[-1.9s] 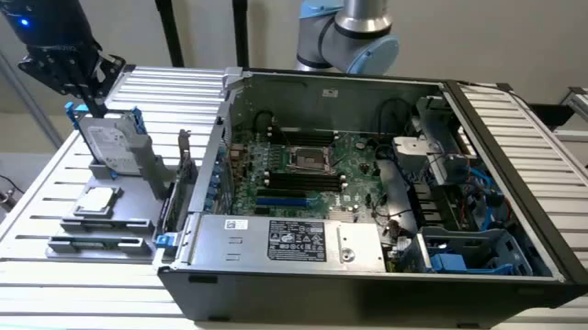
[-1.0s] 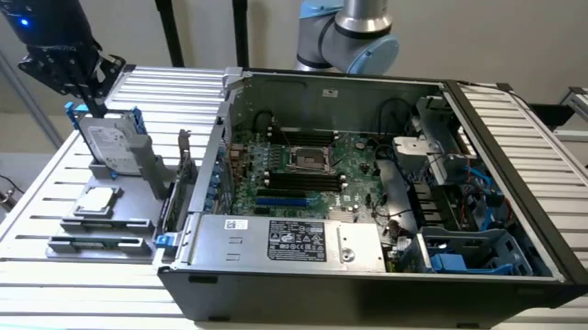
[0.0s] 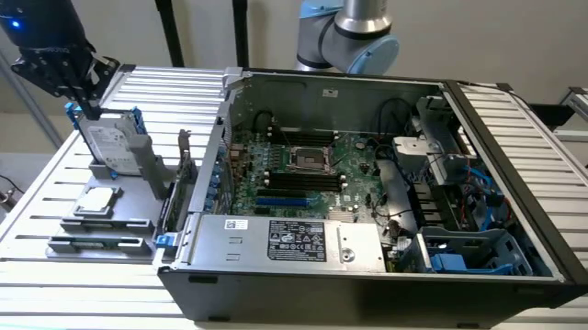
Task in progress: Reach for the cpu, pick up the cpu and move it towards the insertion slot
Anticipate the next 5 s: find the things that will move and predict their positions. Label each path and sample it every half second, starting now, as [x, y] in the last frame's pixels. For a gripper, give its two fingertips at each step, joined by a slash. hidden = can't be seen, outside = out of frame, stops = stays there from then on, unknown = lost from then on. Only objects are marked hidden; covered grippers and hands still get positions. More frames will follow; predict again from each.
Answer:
gripper: [97, 117]/[96, 117] [86, 125]/[86, 125] [70, 130]/[70, 130] [62, 131]/[62, 131] [61, 131]/[60, 131] [66, 131]/[56, 131] [74, 133]/[49, 133] [83, 136]/[44, 136] [88, 140]/[46, 139] [90, 145]/[49, 144] [92, 150]/[51, 149]

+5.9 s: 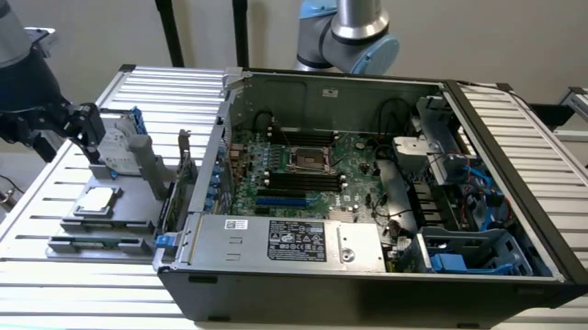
gripper: [95, 160]/[55, 160] [96, 166]/[56, 165] [98, 171]/[58, 170] [99, 176]/[60, 175] [101, 180]/[63, 179] [104, 183]/[66, 183] [105, 186]/[68, 186] [107, 190]/[70, 189] [108, 193]/[72, 193] [110, 196]/[74, 195] [111, 197]/[75, 196]

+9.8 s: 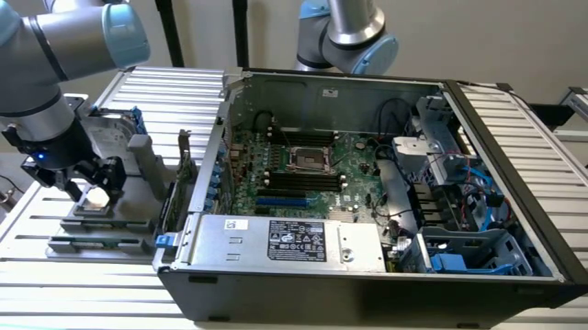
square silver CPU: [97, 199] [97, 199] [97, 199] [97, 199] [97, 199] [97, 198] [96, 196] [95, 195] [94, 193] [93, 190] [89, 182]
gripper: [115, 199]/[81, 198] [115, 199]/[81, 198] [114, 199]/[82, 199] [113, 200]/[84, 199] [112, 200]/[85, 199] [111, 200]/[86, 200] [111, 200]/[86, 199] [111, 200]/[86, 199] [110, 198]/[84, 197] [106, 192]/[80, 192] [101, 185]/[74, 184]

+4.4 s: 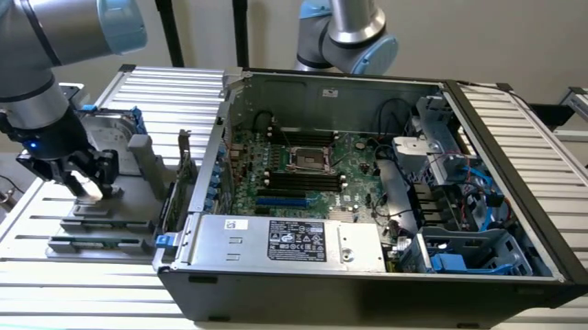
square silver CPU: [94, 192] [90, 183] [87, 175] [83, 167] [80, 158] [84, 149] [95, 140] [106, 130] [116, 120] [130, 114] [146, 112]
gripper: [107, 194]/[81, 193] [102, 186]/[75, 186] [96, 179]/[68, 178] [93, 171]/[64, 170] [94, 163]/[63, 162] [101, 154]/[70, 153] [111, 143]/[78, 142] [122, 133]/[88, 132] [136, 125]/[102, 123] [151, 119]/[117, 117] [168, 115]/[133, 113]

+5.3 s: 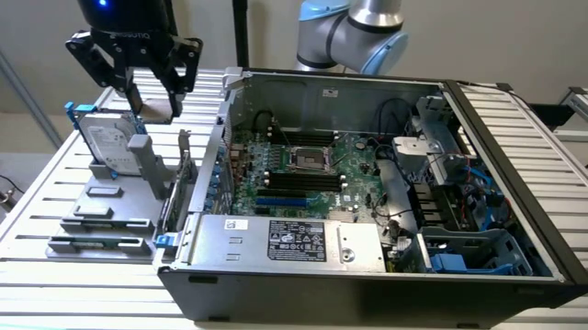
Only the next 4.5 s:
square silver CPU: [156, 111] [174, 110] [192, 110] [209, 110] [227, 110] [244, 110] [261, 108] [275, 106] [286, 102] [294, 97]
gripper: [178, 114]/[143, 113] [195, 114]/[161, 113] [213, 114]/[179, 113] [230, 115]/[196, 113] [247, 115]/[213, 113] [264, 115]/[231, 113] [280, 113]/[248, 111] [293, 110]/[262, 108] [303, 106]/[273, 104] [311, 101]/[281, 99]

